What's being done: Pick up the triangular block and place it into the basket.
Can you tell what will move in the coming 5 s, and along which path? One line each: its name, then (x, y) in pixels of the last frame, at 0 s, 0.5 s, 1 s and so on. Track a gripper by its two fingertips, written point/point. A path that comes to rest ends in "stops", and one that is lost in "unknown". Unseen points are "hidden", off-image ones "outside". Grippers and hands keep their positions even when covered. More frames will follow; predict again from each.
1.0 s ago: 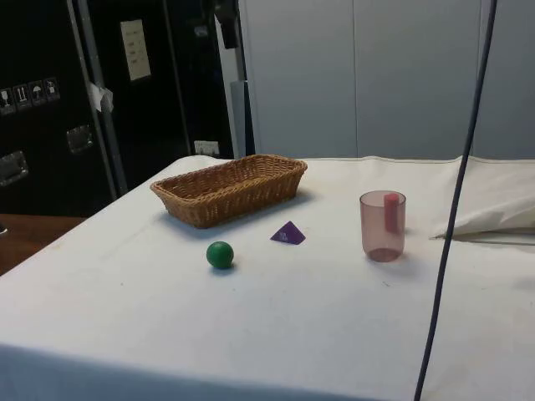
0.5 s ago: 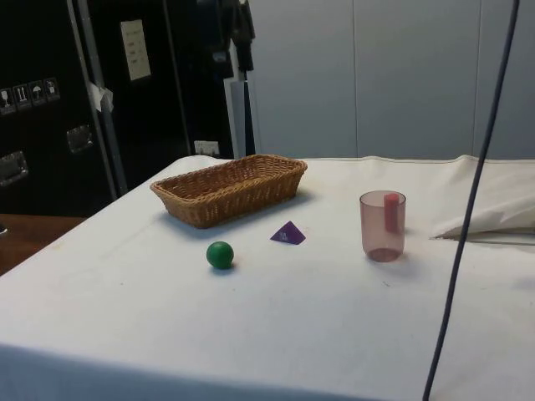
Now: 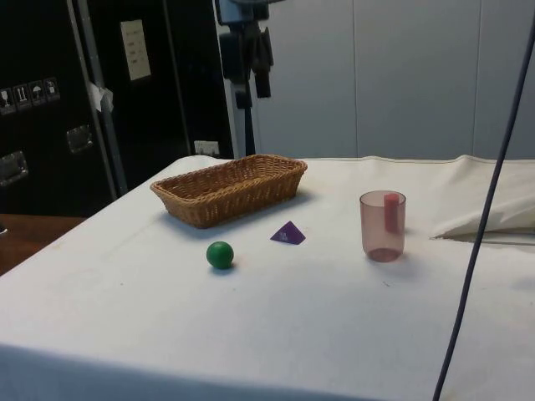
purple triangular block: (288, 234) (288, 234) (288, 234) (288, 234) (288, 234) (288, 234) (288, 234) (288, 233) (280, 211) (264, 184) (251, 165)
black robot gripper: (244, 108)/(264, 97) (257, 139)/(279, 124) (262, 166)/(285, 149) (266, 191)/(290, 171) (270, 208)/(292, 189) (275, 224)/(294, 207) (279, 240)/(295, 224) (284, 238)/(291, 230) (277, 216)/(283, 208) (260, 187)/(267, 180) (246, 168)/(254, 162)

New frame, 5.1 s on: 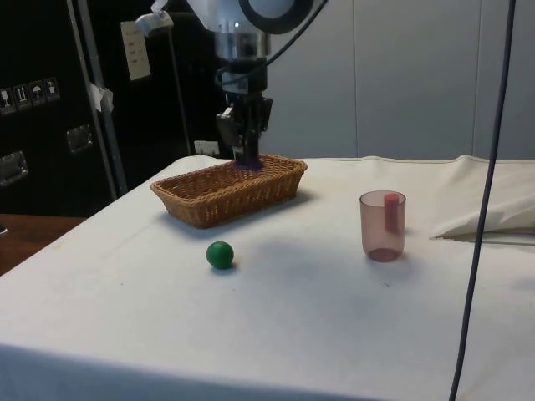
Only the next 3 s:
purple triangular block: (248, 161) (237, 157) (230, 154) (226, 155) (229, 169) (233, 183) (235, 191)
black robot gripper: (243, 165)/(252, 159) (232, 160)/(242, 155) (225, 157)/(235, 152) (219, 156)/(230, 152) (219, 166)/(236, 157) (219, 176)/(242, 163) (219, 181)/(246, 166)

